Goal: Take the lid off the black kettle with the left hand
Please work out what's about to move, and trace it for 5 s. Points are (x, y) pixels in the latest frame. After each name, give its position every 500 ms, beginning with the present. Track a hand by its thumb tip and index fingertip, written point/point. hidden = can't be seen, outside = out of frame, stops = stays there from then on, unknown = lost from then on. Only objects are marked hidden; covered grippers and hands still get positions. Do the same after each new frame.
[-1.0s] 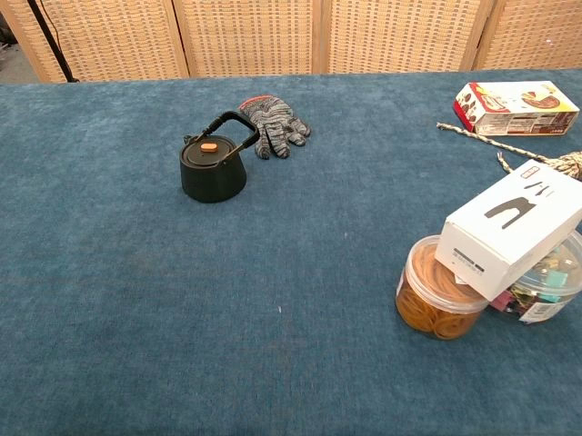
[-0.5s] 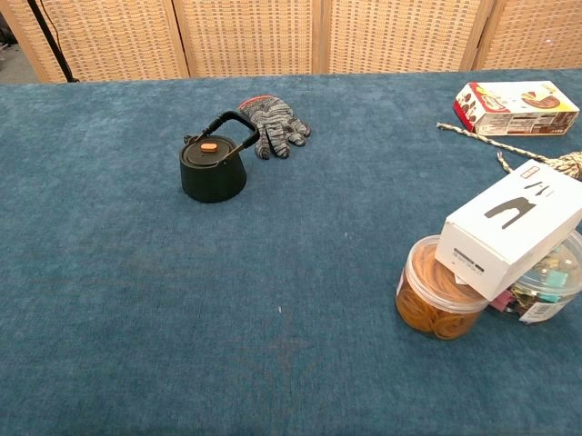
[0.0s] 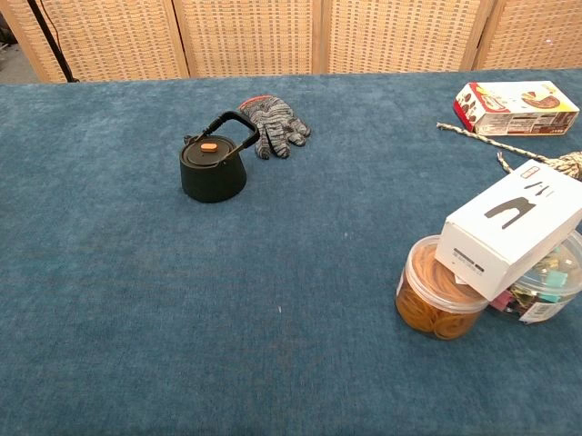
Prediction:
black kettle lid with orange knob: (208, 151) (208, 151) (208, 151) (208, 151) (208, 151) (208, 152) (207, 149) (204, 138) (197, 188) (197, 224) (198, 234)
white and black robot hand: outside (133, 119)/(157, 96) (178, 135)/(195, 122) (191, 144)/(207, 134) (198, 151)/(212, 141) (201, 156)/(211, 145) (202, 148)/(211, 140) (197, 136)/(206, 127) (188, 184)/(199, 177) (188, 221)/(201, 211) (167, 203)/(201, 137)

